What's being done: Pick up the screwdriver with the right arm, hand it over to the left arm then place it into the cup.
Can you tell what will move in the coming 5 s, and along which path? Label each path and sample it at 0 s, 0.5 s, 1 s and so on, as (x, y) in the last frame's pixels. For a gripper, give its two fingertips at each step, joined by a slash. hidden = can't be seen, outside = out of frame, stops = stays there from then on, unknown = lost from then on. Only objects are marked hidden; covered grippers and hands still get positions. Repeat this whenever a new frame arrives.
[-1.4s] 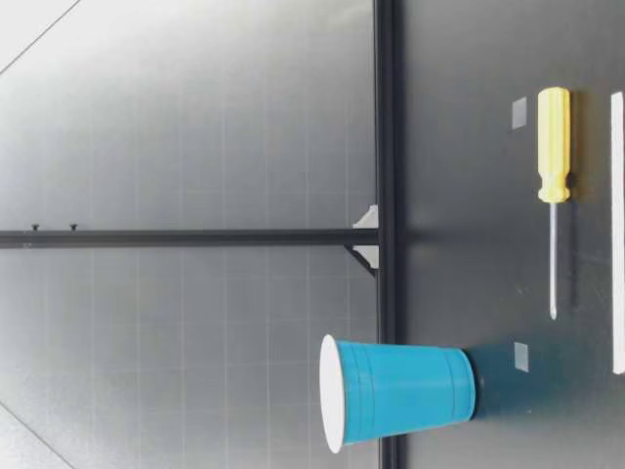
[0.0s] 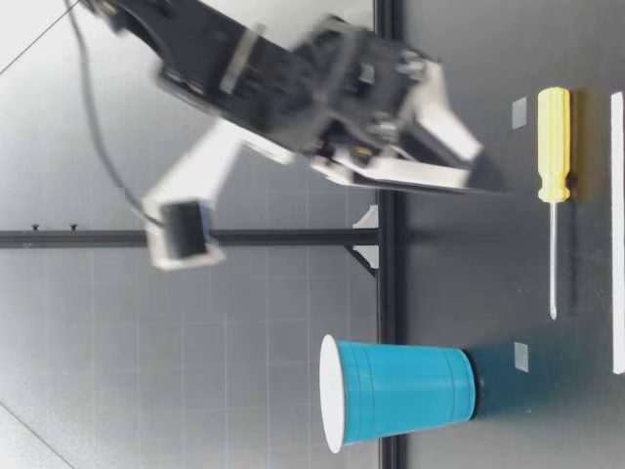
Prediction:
yellow-handled screwdriver: (554, 171) (554, 171) (552, 171) (500, 187) (375, 230) (251, 273) (177, 302) (179, 309) (203, 332) (237, 380) (277, 405)
robot's left gripper: outside outside outside outside outside (104, 361)/(73, 384) (89, 349)/(47, 372) (74, 358)/(71, 359) (88, 362)/(85, 364) (149, 413)/(149, 412) (195, 421)/(196, 418)
robot's right gripper: (493, 180)/(449, 181) (547, 177)/(496, 179) (554, 176)/(525, 177) (505, 182)/(497, 182) (271, 208)/(273, 206) (174, 275)/(179, 273) (168, 305)/(173, 302) (167, 309)/(173, 306) (146, 317)/(184, 293) (43, 200)/(102, 201) (46, 189)/(105, 192)

